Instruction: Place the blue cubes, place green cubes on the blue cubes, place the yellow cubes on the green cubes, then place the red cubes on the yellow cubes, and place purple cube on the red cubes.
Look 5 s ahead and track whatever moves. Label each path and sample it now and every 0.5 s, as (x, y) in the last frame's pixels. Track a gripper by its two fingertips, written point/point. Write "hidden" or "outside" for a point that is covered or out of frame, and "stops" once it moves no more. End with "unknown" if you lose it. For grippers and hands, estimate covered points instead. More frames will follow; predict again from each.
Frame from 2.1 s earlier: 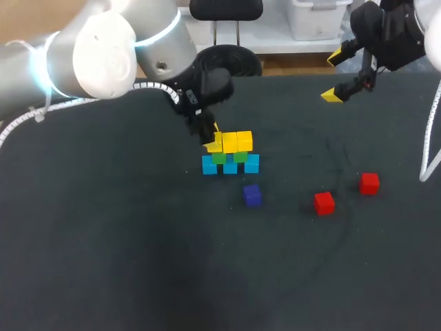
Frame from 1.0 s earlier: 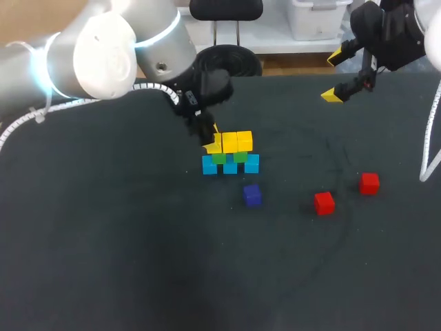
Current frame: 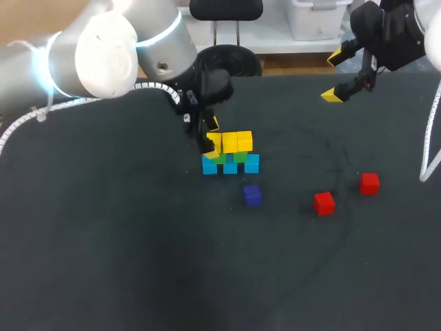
robot's left gripper: (215, 129)/(214, 155) (214, 120)/(212, 148) (197, 126)/(197, 139) (194, 141)/(194, 141) (196, 142)/(196, 142) (200, 143)/(200, 143) (201, 144)/(201, 144) (202, 145)/(202, 145) (198, 144)/(198, 144) stops

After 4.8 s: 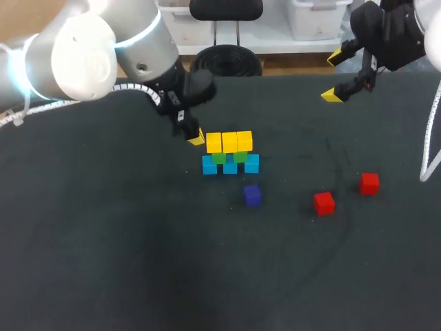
robot's left gripper: (200, 141)/(200, 141) (201, 142)/(201, 142) (202, 142)/(202, 142) (202, 142)/(202, 142) (200, 143)/(200, 143) (189, 139)/(189, 139) (176, 135)/(177, 150) (174, 137)/(184, 167) (160, 152)/(174, 185) (156, 155)/(171, 188) (156, 155)/(171, 188)
robot's right gripper: (326, 96)/(332, 64) (326, 96)/(332, 64) (326, 96)/(332, 64) (326, 96)/(332, 64) (326, 96)/(332, 64) (326, 96)/(332, 64) (326, 96)/(332, 64) (326, 96)/(332, 64) (326, 96)/(332, 64) (326, 96)/(332, 64) (328, 115)/(328, 80)

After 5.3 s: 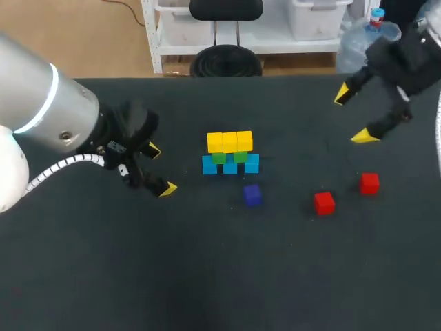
red cube: (324, 203) (324, 203) (324, 203) (324, 203) (324, 203) (324, 187) (324, 161) (324, 134) (313, 116) (293, 103) (265, 105)
robot's right gripper: (355, 139)/(339, 103) (349, 164)/(340, 128) (353, 198)/(339, 162) (351, 208)/(338, 174) (343, 216)/(331, 183) (334, 215)/(325, 190) (330, 203)/(326, 192) (326, 150)/(326, 140) (331, 110)/(328, 99) (300, 104)/(298, 94) (272, 107)/(270, 97)

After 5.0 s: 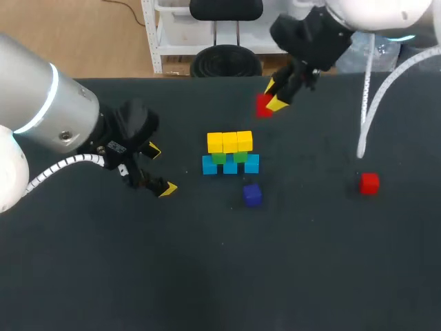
red cube: (265, 105) (246, 116) (233, 124) (228, 128) (226, 132) (224, 132) stops
robot's right gripper: (272, 107)/(270, 97) (252, 117)/(250, 107) (239, 126)/(237, 116) (232, 131)/(231, 121) (232, 133)/(231, 124) (229, 133)/(228, 124) stops

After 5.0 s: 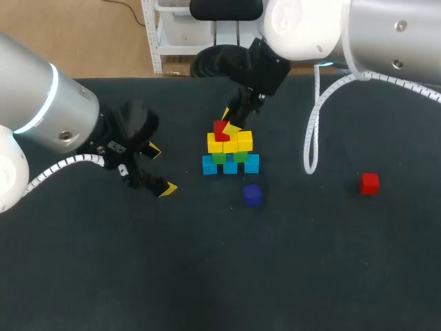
robot's right gripper: (228, 132)/(227, 124) (227, 133)/(226, 124) (228, 134)/(226, 122) (229, 129)/(228, 107) (245, 118)/(247, 92) (289, 123)/(289, 96) (337, 152)/(332, 122) (366, 168)/(362, 136) (387, 181)/(383, 148) (383, 195)/(378, 163) (379, 194)/(374, 165)

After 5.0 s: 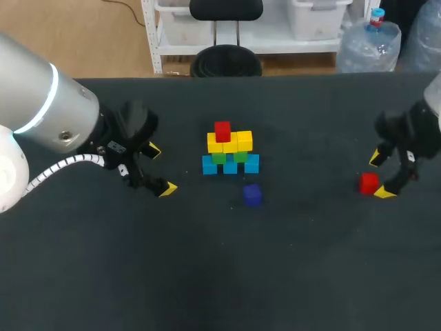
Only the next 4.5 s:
red cube: (369, 183) (369, 181) (363, 169) (345, 142) (311, 118) (276, 113) (254, 119) (247, 123) (243, 127) (242, 130)
robot's right gripper: (379, 194)/(374, 165) (374, 191)/(370, 170) (370, 178)/(368, 168) (350, 145)/(350, 134) (312, 125)/(312, 115) (283, 120)/(283, 110) (260, 125)/(261, 115) (252, 130)/(252, 120) (248, 135)/(248, 126) (248, 137)/(248, 128)

